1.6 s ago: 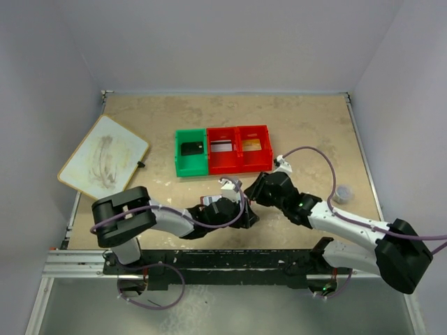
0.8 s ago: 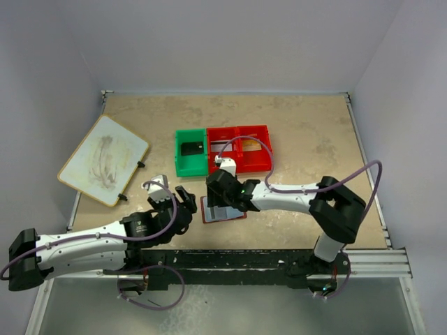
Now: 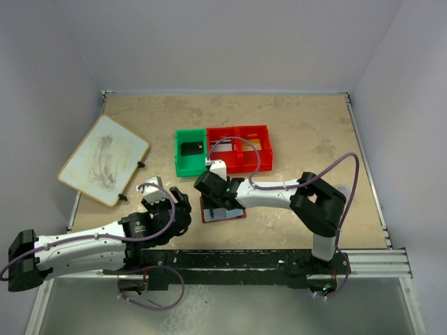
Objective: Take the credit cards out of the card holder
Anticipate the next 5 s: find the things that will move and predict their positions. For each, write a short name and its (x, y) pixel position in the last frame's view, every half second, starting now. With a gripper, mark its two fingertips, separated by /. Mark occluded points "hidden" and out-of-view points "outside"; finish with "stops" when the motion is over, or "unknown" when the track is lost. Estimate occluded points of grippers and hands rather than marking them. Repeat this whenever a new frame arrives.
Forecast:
robot's left gripper: (169, 201)/(186, 195) (171, 201)/(188, 195) (183, 202)/(200, 198) (194, 207)/(208, 203) (199, 207)/(211, 204) (206, 208)/(215, 207) (207, 206)/(214, 204) stops
robot's right gripper: (208, 201)/(221, 199) (204, 203)/(217, 201) (204, 202)/(217, 201) (204, 202)/(217, 201) (208, 204)/(222, 203) (218, 207)/(223, 208) (221, 209)/(223, 210) (220, 209)/(221, 209) (224, 209)/(224, 209) (228, 210)/(228, 210) (231, 210)/(231, 210)

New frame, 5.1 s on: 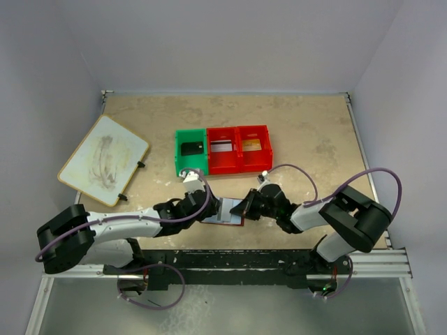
robot's left gripper: (213, 203)/(219, 202) (211, 208)/(216, 208) (211, 211)/(214, 210) (210, 211)/(212, 211) (210, 211)/(212, 211) (210, 211)/(211, 211) (215, 206)/(224, 205) (221, 210)/(225, 210) (217, 212)/(220, 212) (216, 212)/(219, 212) (214, 212)/(217, 211)

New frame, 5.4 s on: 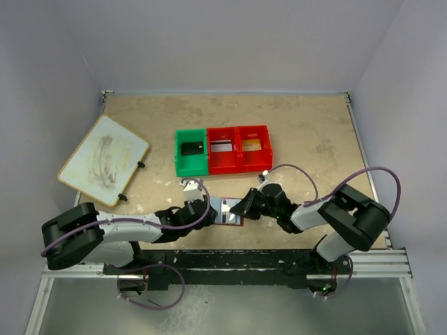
white card with black stripe: (228, 211) (232, 206) (247, 184) (247, 166) (230, 149) hidden (219, 147) hidden hidden hidden hidden
robot's left gripper: (213, 212)/(216, 212) (212, 212)/(216, 212) (191, 186)/(209, 183) (147, 165)/(169, 159) (139, 176)/(161, 171) (133, 175)/(156, 168) stops
robot's right gripper: (230, 210)/(231, 210) (234, 204)/(234, 204) (248, 183)/(248, 183) (252, 166)/(252, 166) (233, 155)/(233, 155) (221, 140)/(221, 140) (224, 134)/(224, 134) (223, 134)/(223, 134) (221, 144)/(221, 144) stops

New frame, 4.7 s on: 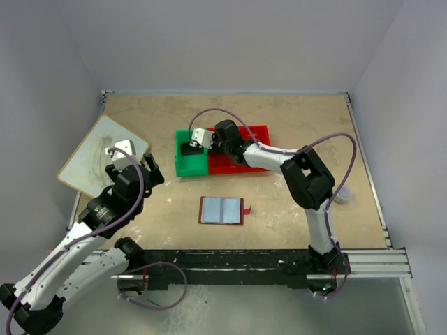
robot's left gripper: (133, 172)/(156, 165) (133, 172)/(156, 165) (132, 172)/(156, 165) (133, 173)/(156, 167) (133, 174)/(157, 167) (133, 174)/(157, 167) (125, 175)/(149, 166) (120, 176)/(144, 166) stops
robot's right gripper: (220, 142)/(220, 142) (220, 142)/(220, 142) (219, 145)/(219, 141) (219, 149)/(221, 141) (218, 148)/(221, 139) (224, 120)/(235, 111) (240, 154)/(253, 151) (213, 182)/(229, 179) (214, 198)/(229, 197) (208, 205)/(223, 203) (206, 205)/(222, 203)

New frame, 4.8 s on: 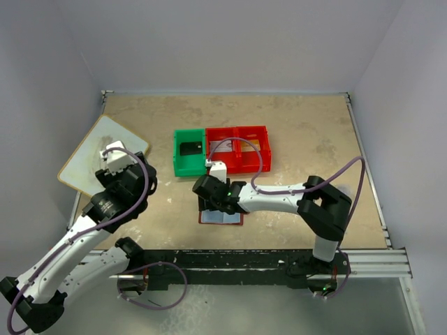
red card holder: (221, 211) (221, 211) (221, 211) (218, 212) (216, 214) (216, 214) (215, 213) (213, 212) (211, 211) stops
robot's left gripper: (117, 177)/(141, 165) (118, 177)/(143, 166) (119, 177)/(143, 166) (122, 177)/(147, 167) (150, 180)/(171, 174) (195, 205)/(208, 201) (201, 207)/(213, 204) (167, 195)/(181, 187) (156, 195)/(170, 186) stops
robot's right gripper: (203, 203)/(218, 201) (205, 207)/(221, 205) (206, 207)/(220, 206) (209, 207)/(216, 207) (211, 208)/(215, 208) (211, 208)/(215, 209) (209, 206)/(216, 208) (196, 204)/(210, 203) stops

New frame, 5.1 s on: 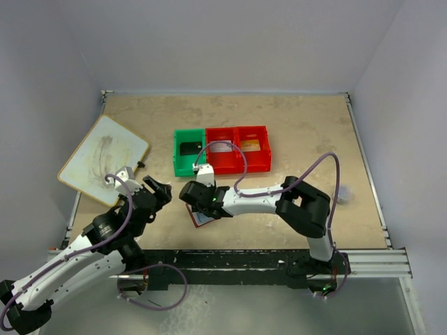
robot's left gripper: (155, 195)/(169, 186) (169, 197)/(183, 190) (198, 209)/(210, 204) (205, 209)/(214, 203) (203, 209)/(210, 204) (199, 212)/(204, 209) (205, 210)/(208, 207) (206, 209)/(211, 205) (208, 209)/(213, 205) (213, 207)/(218, 204) (225, 205)/(231, 202)
robot's right gripper: (198, 203)/(208, 201) (204, 202)/(208, 201) (207, 202)/(209, 202) (207, 201)/(210, 202) (205, 202)/(209, 202) (205, 202)/(209, 202) (205, 202)/(209, 202) (204, 201)/(209, 202) (206, 201)/(212, 203) (213, 199)/(221, 201) (228, 197)/(237, 199)

